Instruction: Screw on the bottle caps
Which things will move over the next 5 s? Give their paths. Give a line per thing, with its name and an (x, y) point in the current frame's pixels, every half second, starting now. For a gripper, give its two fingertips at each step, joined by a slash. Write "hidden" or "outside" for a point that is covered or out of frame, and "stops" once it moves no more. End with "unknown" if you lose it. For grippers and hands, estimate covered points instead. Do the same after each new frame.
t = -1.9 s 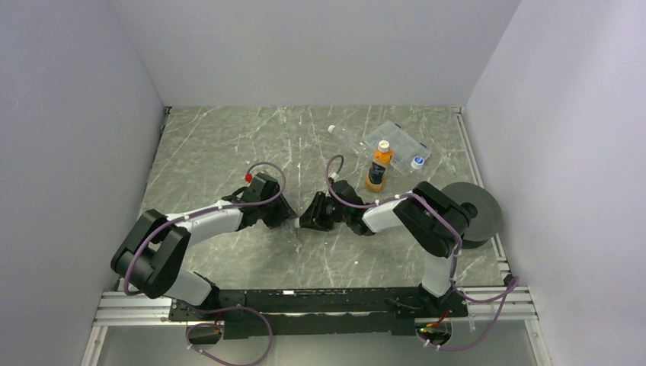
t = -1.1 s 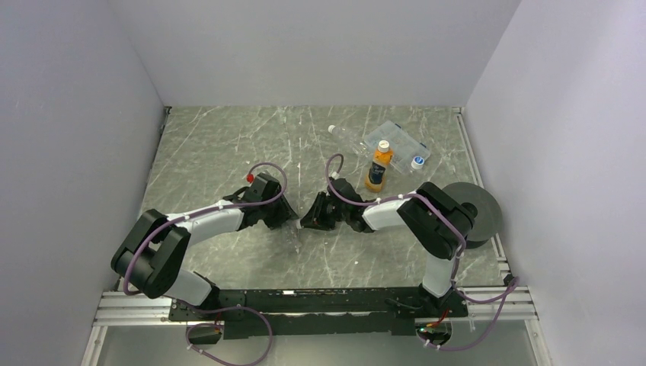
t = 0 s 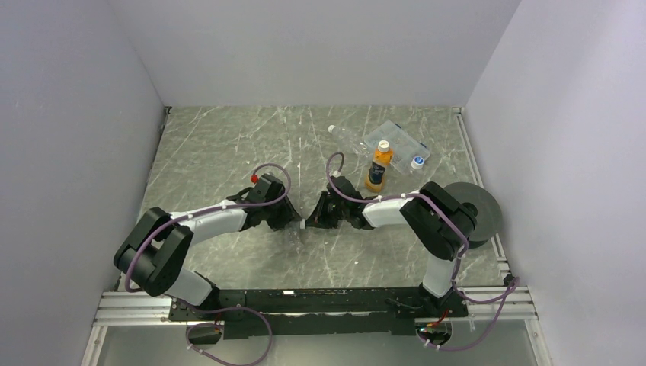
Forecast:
clear plastic bottle: (284, 216) (288, 216) (291, 215) (295, 214) (297, 213) (301, 212) (300, 206) (292, 189) (282, 171) (280, 173) (280, 177)
white and blue bottle cap: (303, 223) (307, 223) (310, 222) (314, 220) (316, 218) (319, 218) (321, 218) (322, 217) (322, 217) (322, 217) hidden
robot's left gripper: (291, 224)/(300, 219) (294, 223)/(303, 218) (298, 222)/(307, 218) (303, 220)/(312, 216) (304, 219)/(313, 215) (309, 218)/(318, 214) (310, 219)/(319, 215) (298, 201)/(308, 200) (278, 176)/(287, 184) (277, 179)/(284, 190) (277, 181)/(283, 192)
robot's right gripper: (307, 223)/(308, 223) (309, 222)/(309, 223) (318, 221)/(318, 221) (320, 221)/(320, 221) (317, 219)/(318, 219) (322, 219)/(322, 219) (331, 220)/(332, 220) (344, 226)/(348, 227) (319, 212)/(347, 211) (318, 215)/(338, 211) (316, 220)/(329, 216)

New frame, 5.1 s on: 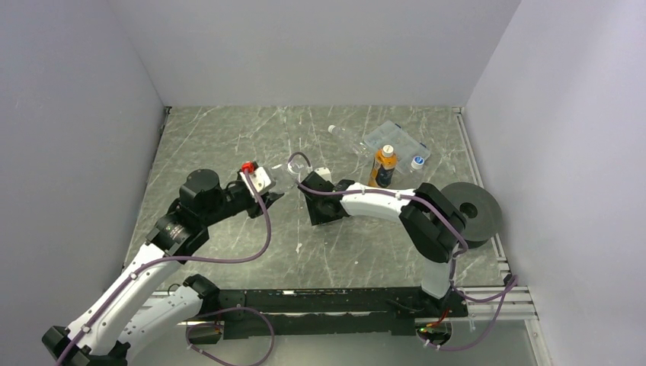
clear plastic bottle: (280, 178) (284, 184) (289, 191) (295, 197) (297, 200) (295, 203) (294, 208) (292, 212) (293, 205) (295, 197) (299, 196)
white and blue bottle cap: hidden hidden (335, 177) (332, 185) (323, 192) (320, 198) (318, 202) (316, 208) (315, 198) (316, 187) (319, 184)
robot's left gripper: (276, 181)/(283, 192) (277, 182)/(284, 194) (287, 193)/(291, 205) (294, 205)/(296, 217) (299, 208)/(300, 220) (301, 210)/(302, 222) (299, 218)/(299, 230) (296, 223)/(296, 234) (293, 214)/(294, 226) (296, 193)/(301, 204) (300, 190)/(306, 200)
robot's right gripper: (317, 220)/(329, 217) (318, 218)/(326, 216) (332, 183)/(339, 182) (334, 184)/(339, 182) (324, 194)/(327, 192) (322, 195)/(326, 191) (320, 204)/(324, 199) (319, 210)/(323, 204) (316, 205)/(321, 201) (320, 183)/(327, 184) (320, 178)/(328, 180)

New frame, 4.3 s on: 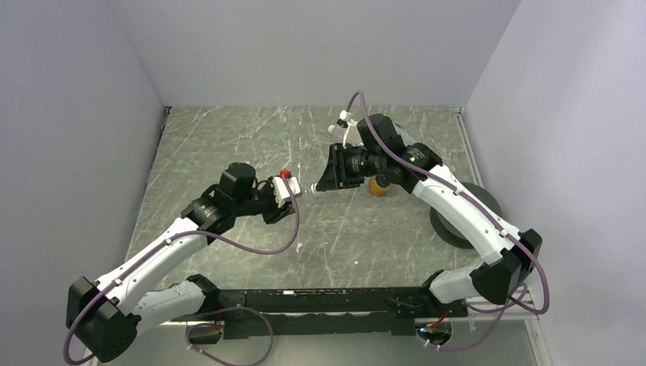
clear plastic bottle: (294, 197) (298, 196) (302, 195) (306, 194) (308, 194) (310, 193) (312, 199) (314, 208) stops
white and blue bottle cap: (315, 188) (318, 185) (321, 182) (324, 180) (327, 180) (330, 179) (332, 184) (334, 192) stops
robot's left gripper: (293, 198)/(297, 209) (299, 189)/(305, 199) (303, 189)/(309, 199) (308, 190)/(314, 199) (314, 188)/(320, 198) (320, 192)/(325, 202) (325, 203)/(326, 214) (327, 214)/(326, 224) stops
robot's right gripper: (317, 188)/(324, 187) (321, 177)/(328, 179) (322, 176)/(329, 178) (325, 176)/(333, 179) (322, 176)/(338, 181) (326, 173)/(356, 178) (335, 182)/(357, 169) (336, 193)/(347, 178) (331, 197)/(340, 184) (333, 195)/(341, 183) (333, 196)/(338, 189)

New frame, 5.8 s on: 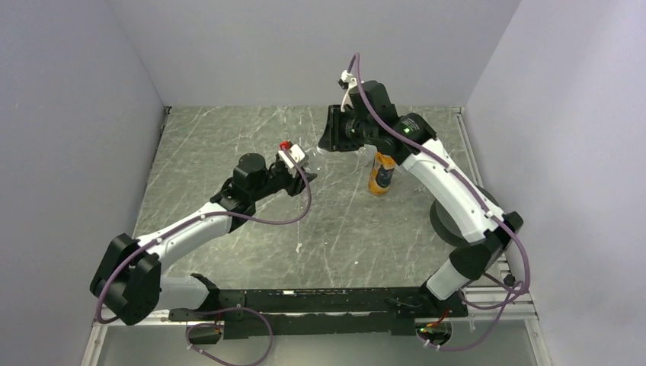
clear plastic bottle: (306, 167) (307, 155) (307, 189) (303, 207) (301, 212) (302, 209) (298, 183) (298, 171) (308, 190) (308, 207) (306, 212)
white and blue bottle cap: (322, 149) (322, 132) (326, 173) (323, 193) (320, 198) (320, 195) (316, 167) (317, 154) (327, 174) (327, 191) (323, 197)
robot's left gripper: (310, 166)/(317, 174) (307, 154)/(315, 162) (315, 192)/(317, 202) (313, 220)/(311, 230) (312, 222)/(310, 232) (313, 217)/(311, 228) (301, 172)/(307, 182) (302, 161)/(309, 170) (314, 191)/(316, 201) (316, 219)/(313, 228) (315, 222)/(311, 231)
robot's right gripper: (320, 145)/(329, 144) (305, 141)/(332, 144) (334, 170)/(359, 155) (327, 203)/(338, 184) (320, 203)/(328, 191) (322, 197)/(328, 190) (313, 151)/(322, 151) (304, 149)/(326, 150) (323, 158)/(350, 148) (327, 194)/(339, 175) (324, 200)/(332, 186)

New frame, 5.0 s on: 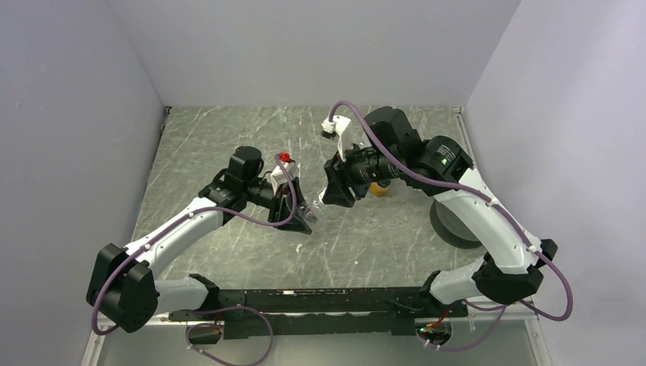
clear plastic bottle: (306, 212) (305, 213) (305, 208) (303, 204) (300, 191) (300, 188) (300, 190) (300, 191) stops
white and blue bottle cap: (323, 197) (322, 199) (322, 193) (319, 188) (317, 176) stops
robot's left gripper: (315, 222)/(311, 231) (315, 224)/(311, 232) (315, 220)/(312, 229) (314, 215)/(312, 225) (312, 197)/(314, 206) (308, 193)/(312, 202) (309, 197)/(311, 207) (305, 196)/(308, 206) (305, 195)/(308, 205) (305, 196)/(308, 206) (311, 204)/(311, 215)
robot's right gripper: (324, 200)/(331, 187) (324, 198)/(330, 190) (324, 194)/(329, 187) (319, 189)/(324, 182) (313, 170)/(320, 166) (315, 166)/(323, 163) (312, 175)/(337, 165) (319, 175)/(337, 170) (316, 175)/(329, 171) (319, 174)/(327, 172) (319, 181)/(325, 176)

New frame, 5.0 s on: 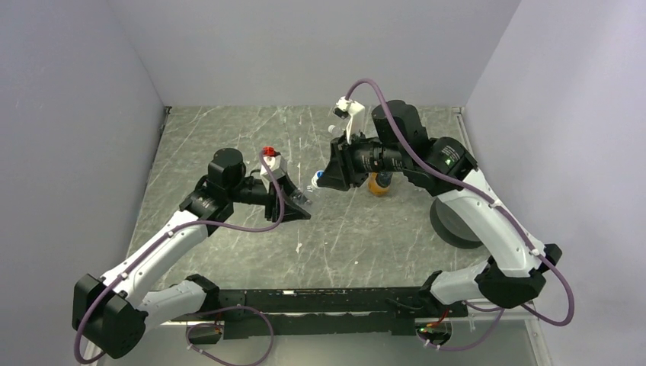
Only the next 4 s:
clear plastic bottle: (301, 196) (301, 196) (303, 206) (301, 213) (300, 216) (302, 206) (305, 188) (308, 185) (311, 201)
white and blue bottle cap: (319, 177) (318, 176) (321, 189) (319, 198) (317, 201) (318, 191) (320, 170) (324, 167) (330, 186)
robot's left gripper: (311, 205)/(311, 216) (312, 207)/(310, 217) (312, 216)/(309, 226) (310, 228)/(305, 237) (311, 229)/(305, 238) (315, 222)/(311, 231) (315, 193)/(318, 203) (310, 183)/(316, 193) (315, 211)/(314, 221)
robot's right gripper: (319, 182)/(325, 176) (317, 182)/(324, 175) (321, 183)/(336, 166) (320, 201)/(328, 183) (317, 204)/(320, 196) (315, 196)/(319, 188) (312, 162)/(320, 158) (309, 154)/(334, 152) (327, 169)/(349, 155)

